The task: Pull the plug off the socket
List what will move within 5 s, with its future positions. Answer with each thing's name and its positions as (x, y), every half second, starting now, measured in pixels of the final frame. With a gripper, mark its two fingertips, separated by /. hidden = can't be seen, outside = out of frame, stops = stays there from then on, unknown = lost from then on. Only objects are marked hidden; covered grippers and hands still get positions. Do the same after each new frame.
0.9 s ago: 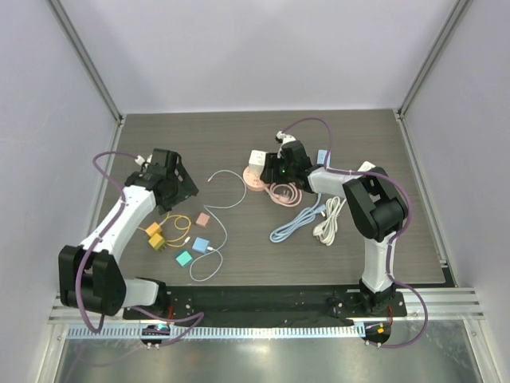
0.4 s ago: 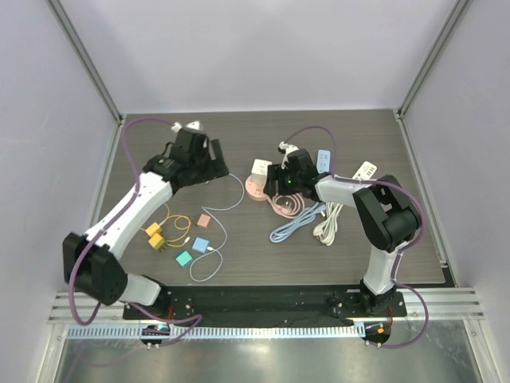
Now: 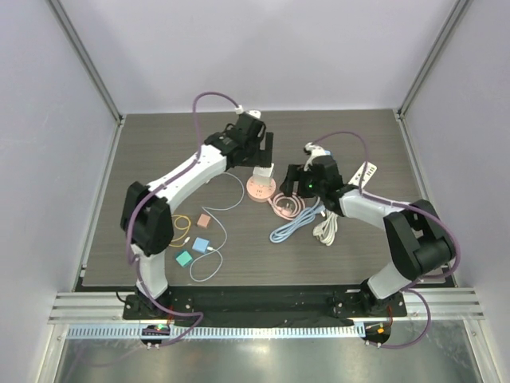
white cube plug: (263, 173) (264, 174) hidden hidden hidden hidden hidden hidden hidden hidden (172, 198)
robot's left gripper: (241, 161)/(268, 162) (250, 167)/(275, 176) (256, 171)/(271, 176) (255, 171)/(271, 175) (254, 175)/(270, 179) (255, 175)/(271, 180) (258, 175)/(273, 180) (258, 177)/(274, 183) (266, 177)/(283, 181) (263, 167)/(281, 169) (165, 192)/(184, 186)
robot's right gripper: (281, 188)/(300, 187) (291, 181)/(308, 184) (286, 188)/(302, 191) (280, 189)/(295, 192) (275, 189)/(288, 192) (273, 189)/(282, 191) (275, 189)/(278, 190) (275, 189)/(279, 191) (276, 187)/(280, 189) (279, 181)/(282, 182) (280, 182)/(282, 182)

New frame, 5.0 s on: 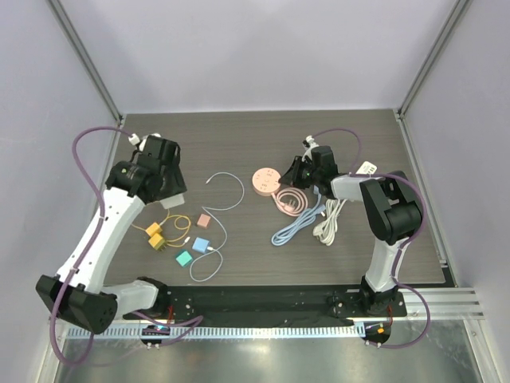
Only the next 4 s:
robot's left gripper: (162, 195)/(181, 189) (169, 198)/(187, 197) (169, 187)/(184, 191) (163, 194)/(177, 199) (164, 197)/(181, 205) (165, 188)/(191, 193) (168, 180)/(199, 179) (186, 186)/(215, 184) (203, 187)/(228, 185)
robot's right gripper: (280, 182)/(281, 182) (280, 182)/(281, 182) (278, 181)/(279, 182) (278, 181)/(279, 182) (278, 182)/(279, 182) (278, 182)/(280, 182) (280, 179)/(284, 179) (284, 178)/(297, 180) (288, 210)/(311, 212)

